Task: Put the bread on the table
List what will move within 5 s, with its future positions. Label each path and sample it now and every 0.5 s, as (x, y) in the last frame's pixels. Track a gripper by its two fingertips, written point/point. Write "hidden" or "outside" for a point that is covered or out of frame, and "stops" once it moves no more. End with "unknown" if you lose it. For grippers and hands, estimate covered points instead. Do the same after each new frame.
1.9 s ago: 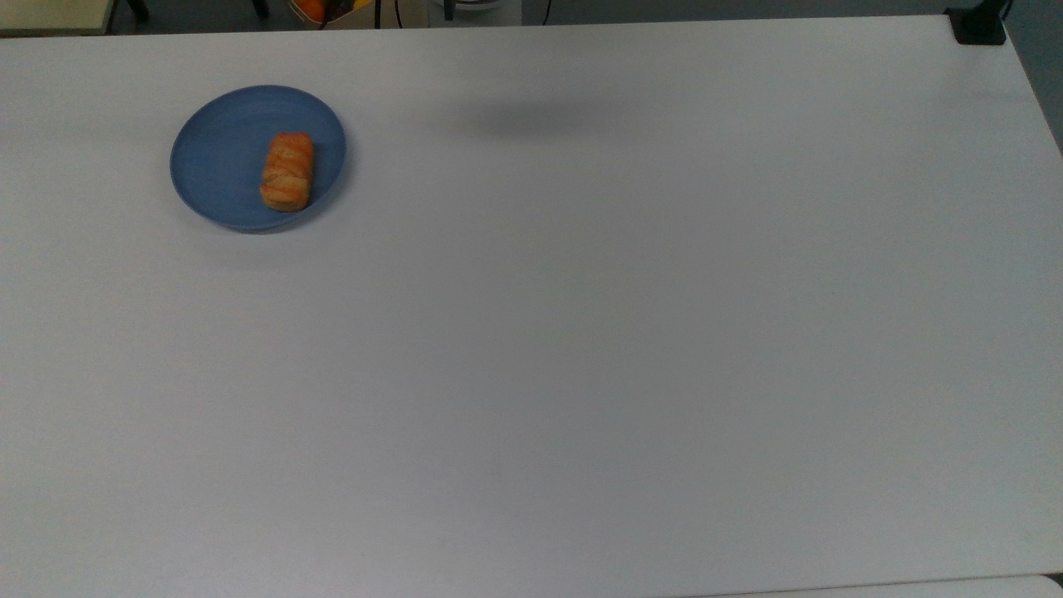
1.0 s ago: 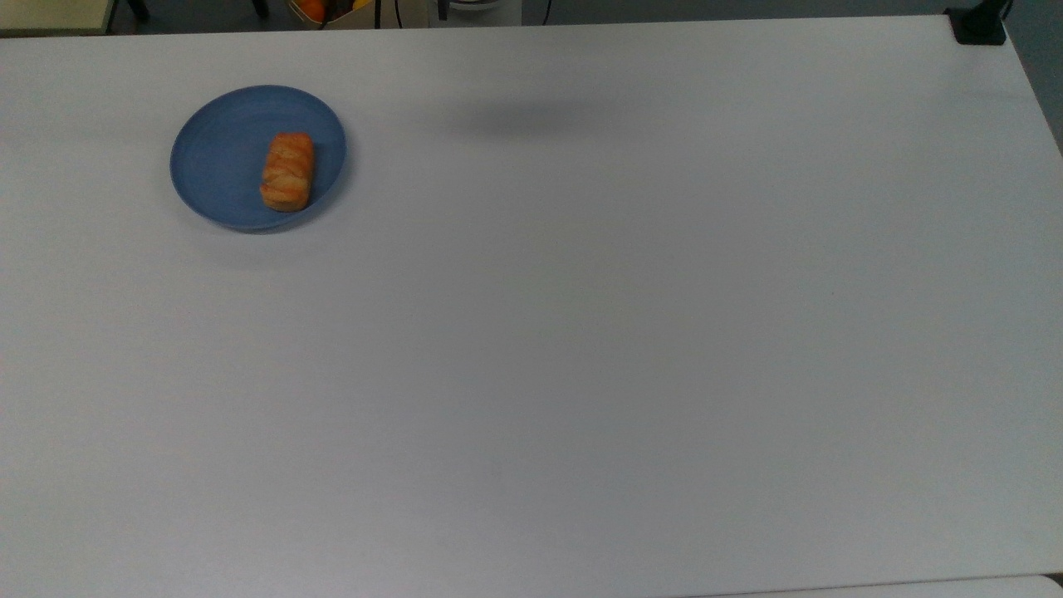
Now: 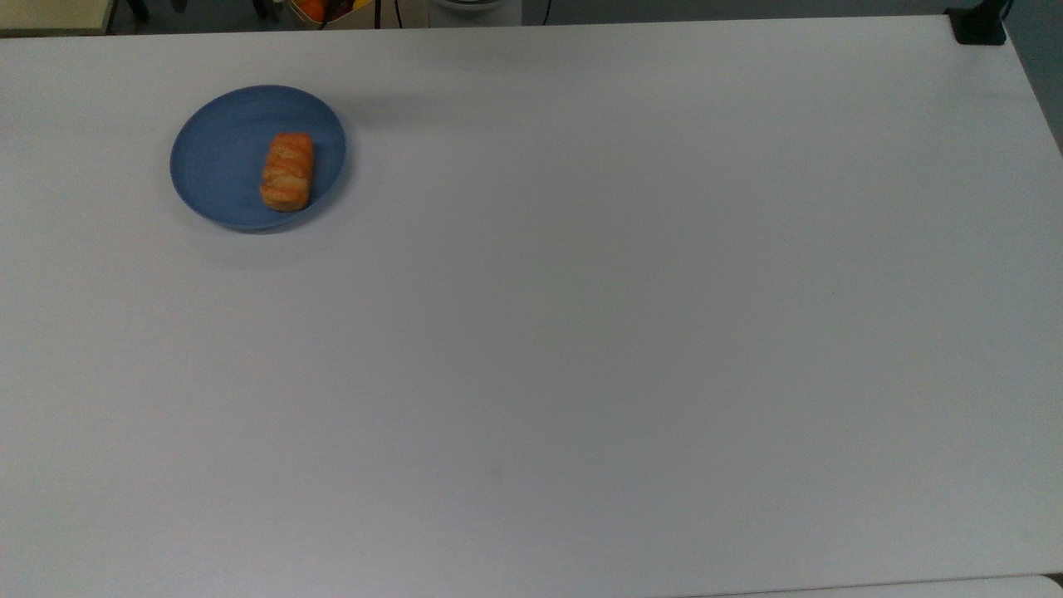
golden bread roll: (287, 171) (287, 171) (287, 171) (287, 171) (287, 171) (285, 171) (282, 172) (271, 154) (241, 82) (221, 49) (188, 101)
gripper: (187, 6)/(274, 16) (209, 84)/(285, 93) (230, 120)/(301, 129) (245, 146)/(312, 154) (250, 155)/(313, 163) (258, 160)/(310, 165) (273, 164)/(295, 166) (272, 154)/(284, 156) (240, 74)/(253, 75) (218, 23)/(233, 24) (189, 80)/(205, 82)

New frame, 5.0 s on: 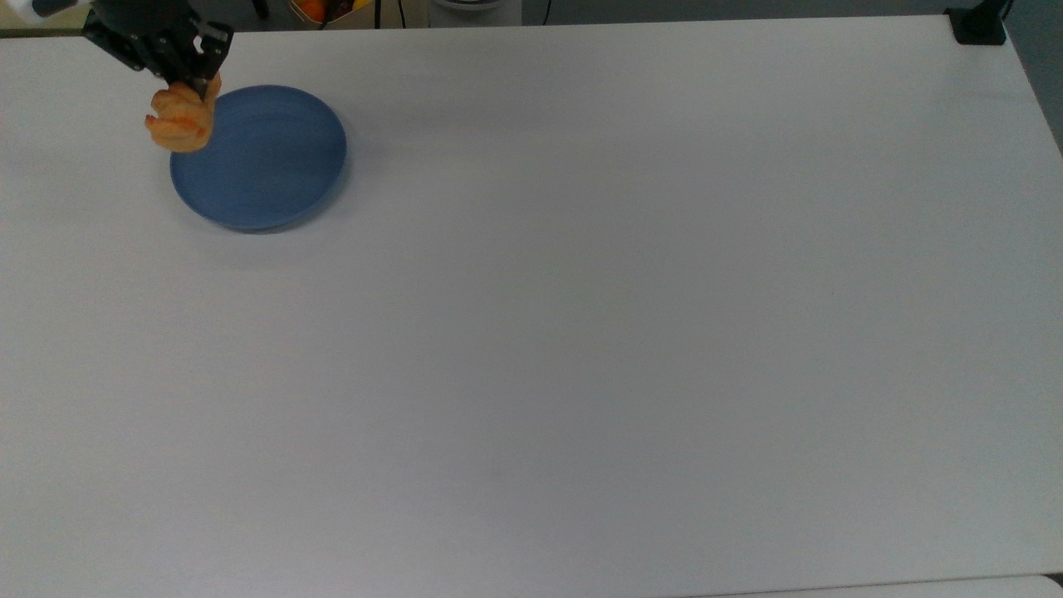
golden bread roll: (184, 108) (170, 195) (179, 276) (210, 339) (225, 351) stops
gripper: (185, 89)/(200, 91) (165, 175)/(181, 176) (172, 262)/(188, 263) (209, 333)/(224, 335) (216, 338)/(244, 341) (207, 337)/(261, 342) (199, 337)/(278, 343) (214, 311)/(298, 317) (310, 219)/(397, 223) (369, 84)/(459, 87) outside/(444, 2)

